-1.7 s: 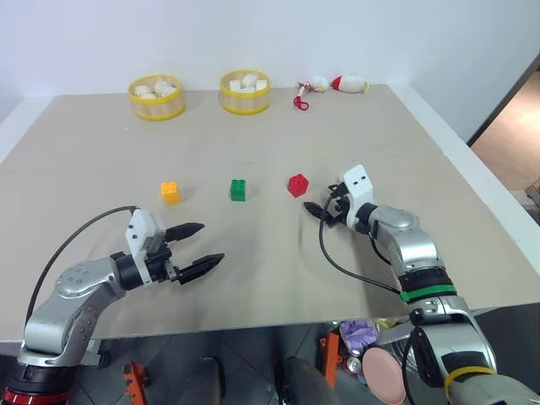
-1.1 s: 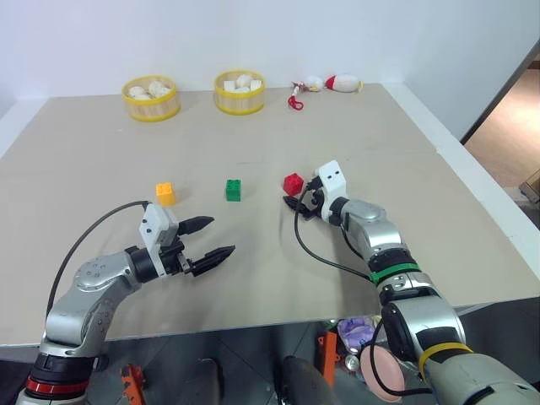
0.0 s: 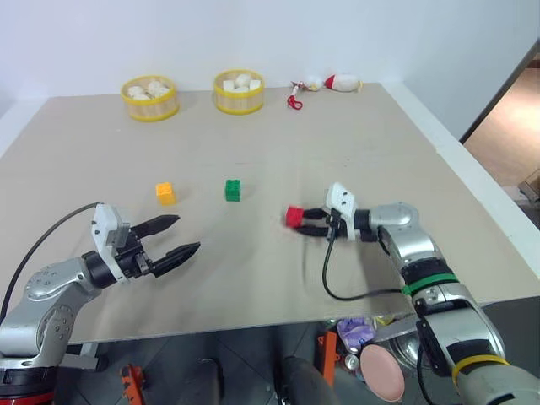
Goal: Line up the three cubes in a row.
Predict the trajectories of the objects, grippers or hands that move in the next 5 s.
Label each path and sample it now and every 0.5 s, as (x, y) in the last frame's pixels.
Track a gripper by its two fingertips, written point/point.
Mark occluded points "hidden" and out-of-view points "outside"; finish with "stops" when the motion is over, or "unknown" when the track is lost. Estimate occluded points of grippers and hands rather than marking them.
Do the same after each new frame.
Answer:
red cube: (294, 217) (288, 228) (288, 231) (297, 232) (292, 231) stops
green cube: (233, 191) (230, 191) (229, 193) (239, 193) (233, 192) (232, 192) (233, 192) (237, 190) (241, 190) (231, 195) (233, 207)
left gripper: (181, 217)/(201, 243) (187, 218)/(207, 245) (184, 219)/(205, 245) (175, 224)/(197, 244) (188, 215)/(215, 224) (201, 207)/(231, 211) (213, 200)/(244, 202) (222, 196)/(253, 198) (232, 193)/(249, 195) (224, 196)/(241, 200) (228, 206)/(242, 214)
right gripper: (299, 213)/(293, 228) (293, 222)/(288, 239) (288, 215)/(288, 244) (328, 217)/(330, 249) (330, 164)/(323, 192) (316, 157)/(308, 186) (304, 162)/(296, 192) (303, 163)/(294, 192) (302, 163)/(293, 192) (301, 186)/(297, 218) (302, 195)/(300, 229)

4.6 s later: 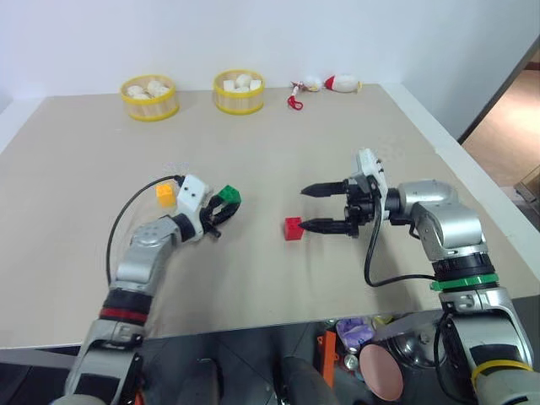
green cube: (229, 197) (234, 209) (240, 222) (247, 231) (254, 232) (260, 233) (258, 233) stops
left gripper: (222, 197)/(239, 202) (229, 208)/(243, 217) (237, 219)/(247, 233) (244, 227)/(254, 243) (250, 227)/(259, 243) (255, 227)/(265, 244) (253, 227)/(263, 244) (252, 224)/(261, 253) (223, 210)/(232, 238) (192, 209)/(216, 226) (138, 202)/(169, 200)
right gripper: (300, 192)/(298, 224) (302, 196)/(300, 230) (303, 200)/(302, 235) (304, 201)/(303, 236) (304, 201)/(302, 236) (303, 200)/(302, 235) (303, 199)/(301, 234) (304, 196)/(302, 230) (302, 192)/(300, 226) (291, 178)/(286, 210) (278, 175)/(270, 208)

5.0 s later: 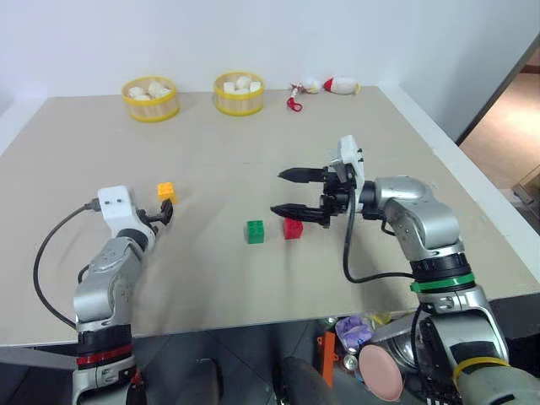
yellow cube: (166, 193) (169, 193) (167, 193) (167, 192) (186, 179) (217, 221) (218, 234) (213, 239) (215, 236) (218, 231) (214, 235)
left gripper: (138, 202)/(169, 200) (151, 200)/(182, 198) (159, 193)/(192, 192) (161, 193)/(175, 193) (180, 182)/(197, 184) (214, 219)/(227, 233) (214, 227)/(225, 246) (209, 232)/(219, 251) (212, 228)/(222, 247) (215, 224)/(225, 243) (211, 228)/(221, 246)
right gripper: (278, 175)/(270, 208) (275, 155)/(263, 189) (279, 153)/(267, 187) (282, 153)/(269, 186) (293, 169)/(286, 204) (300, 185)/(296, 220) stops

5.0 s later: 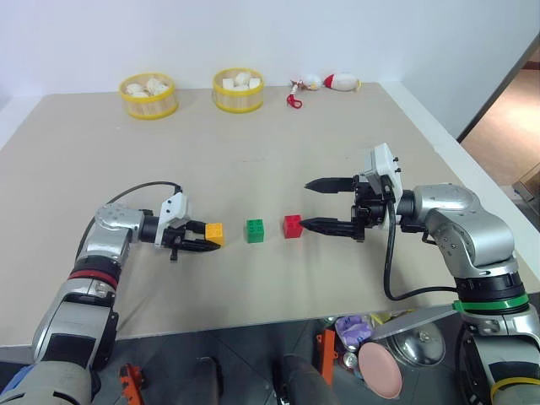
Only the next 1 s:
left gripper: (211, 228)/(221, 246) (219, 224)/(223, 258) (207, 219)/(210, 251)

